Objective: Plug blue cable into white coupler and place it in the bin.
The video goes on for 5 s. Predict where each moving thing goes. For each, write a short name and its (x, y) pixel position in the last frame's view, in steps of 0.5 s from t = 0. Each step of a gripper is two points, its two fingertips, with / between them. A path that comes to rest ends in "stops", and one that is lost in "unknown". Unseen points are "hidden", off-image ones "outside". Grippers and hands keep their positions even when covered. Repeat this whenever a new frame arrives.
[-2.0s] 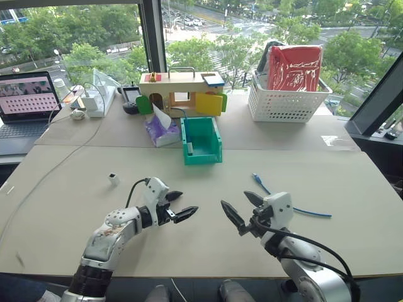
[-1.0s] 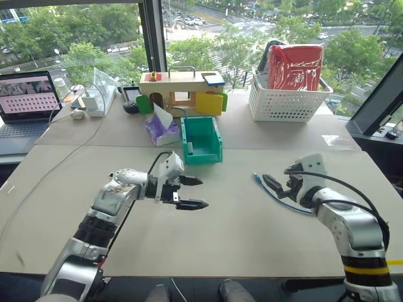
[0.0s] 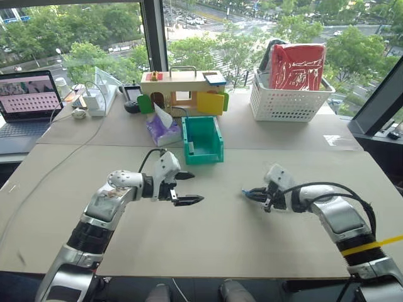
blue network cable: (279, 198) (261, 200) (242, 202) (242, 202) (242, 202) (249, 172) (260, 183) (266, 188) (269, 187) (270, 185) (271, 181)
left gripper: (205, 198)/(195, 176) (204, 207)/(198, 183) (203, 216)/(200, 190) (219, 226)/(212, 201) (212, 213)/(211, 208) (228, 186)/(226, 182) (236, 196)/(234, 191) (242, 201)/(239, 195) (245, 202)/(243, 196) (237, 200)/(231, 187) (223, 196)/(211, 174)
right gripper: (245, 194)/(248, 191) (234, 203)/(234, 187) (222, 212)/(220, 184) (234, 204)/(242, 181) (243, 203)/(252, 179) (250, 206)/(254, 204) (250, 196)/(254, 194) (247, 193)/(251, 190) (244, 196)/(247, 193) (244, 194)/(247, 190) (246, 188)/(249, 184)

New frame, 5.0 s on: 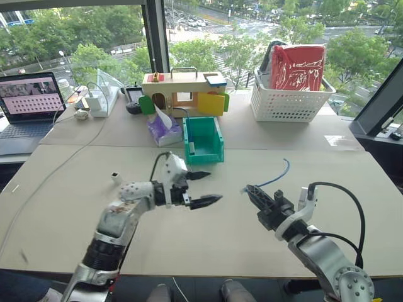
blue network cable: (271, 181) (263, 182) (259, 181) (262, 182) (270, 170) (263, 172) (247, 178) (246, 180) (249, 181) stops
small white coupler: (117, 179) (117, 179) (117, 179) (122, 179) (182, 188) (218, 211) (224, 211) stops
left gripper: (223, 196)/(211, 174) (139, 164)/(118, 153) (131, 175)/(110, 169) (130, 177)/(124, 175) (191, 189)/(184, 184) (225, 216)/(220, 208) (231, 218)/(225, 209) stops
right gripper: (246, 188)/(249, 184) (239, 189)/(242, 186) (236, 188)/(239, 185) (239, 189)/(241, 185) (242, 184)/(245, 180) (238, 193)/(242, 190) (226, 199)/(230, 196) (226, 202)/(230, 199) stops

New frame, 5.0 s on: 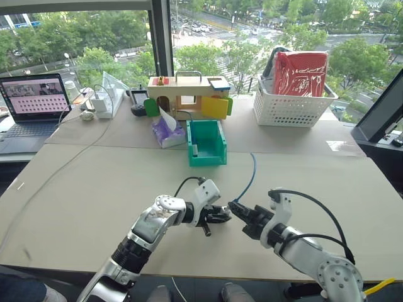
blue network cable: (250, 183) (246, 182) (244, 182) (241, 181) (241, 179) (234, 179) (236, 180) (236, 183) (242, 188) (240, 189) (234, 187)
small white coupler: (225, 213) (224, 211) (225, 212) (225, 212) (227, 214) (225, 214) (226, 215) (226, 217) (231, 224) stops
left gripper: (232, 218)/(227, 210) (230, 217)/(225, 209) (231, 217)/(226, 210) (231, 218)/(225, 211) (234, 220)/(228, 213) (232, 220)/(227, 213) (233, 221)/(227, 214) (233, 223)/(227, 216) (238, 229)/(232, 222) stops
right gripper: (227, 204)/(231, 201) (225, 203)/(229, 200) (225, 203)/(229, 200) (225, 202)/(229, 199) (227, 204)/(230, 201) (224, 204)/(228, 201) (225, 206)/(229, 202) (225, 207)/(229, 204) (230, 213)/(234, 210) stops

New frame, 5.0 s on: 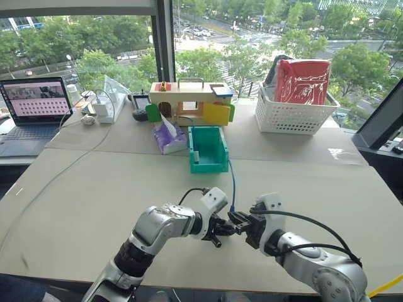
blue network cable: (234, 187) (243, 192) (276, 178) (268, 178) (261, 178) (258, 177) (255, 177) (254, 176) (255, 177) (254, 177) (251, 175)
small white coupler: (230, 225) (231, 225) (218, 203) (226, 203) (233, 202) (235, 202) (236, 203) (237, 203) (237, 204) stops
left gripper: (237, 231)/(230, 224) (237, 231)/(231, 224) (225, 208)/(220, 201) (233, 207)/(228, 200) (241, 206)/(236, 200) (243, 207)/(238, 200) (243, 207)/(238, 201) (244, 208)/(239, 202) (245, 209)/(240, 202) stops
right gripper: (228, 215)/(232, 211) (231, 214)/(235, 211) (257, 190)/(261, 187) (250, 192)/(254, 189) (243, 193)/(247, 190) (239, 193)/(243, 190) (237, 193)/(241, 190) (236, 193)/(241, 190) (238, 195)/(242, 192) (238, 197)/(242, 194) (238, 198)/(242, 195)

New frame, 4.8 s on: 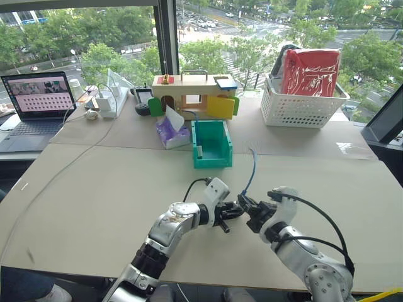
blue network cable: (253, 175) (250, 176) (247, 176) (246, 178) (246, 179) (245, 180) (245, 180) (246, 180) (263, 148) (228, 70) (192, 123)
small white coupler: (237, 206) (239, 209) (240, 212) (241, 215) (241, 216) (242, 217) (241, 218) (241, 217) (253, 181) (220, 113) (196, 145)
left gripper: (245, 211)/(240, 204) (246, 213)/(241, 207) (247, 216)/(242, 210) (248, 219)/(243, 212) (249, 220)/(244, 213) (250, 221)/(245, 215) (250, 225)/(241, 212) (239, 231)/(227, 210) (219, 230)/(208, 209) (204, 218)/(191, 200) (193, 202)/(177, 189)
right gripper: (237, 197)/(242, 194) (238, 200)/(243, 197) (239, 203)/(243, 200) (239, 207)/(244, 203) (240, 208)/(245, 205) (240, 210)/(245, 206) (240, 211)/(245, 208) (240, 210)/(245, 207) (253, 174)/(257, 171) (219, 105)/(224, 101) (193, 128)/(196, 123)

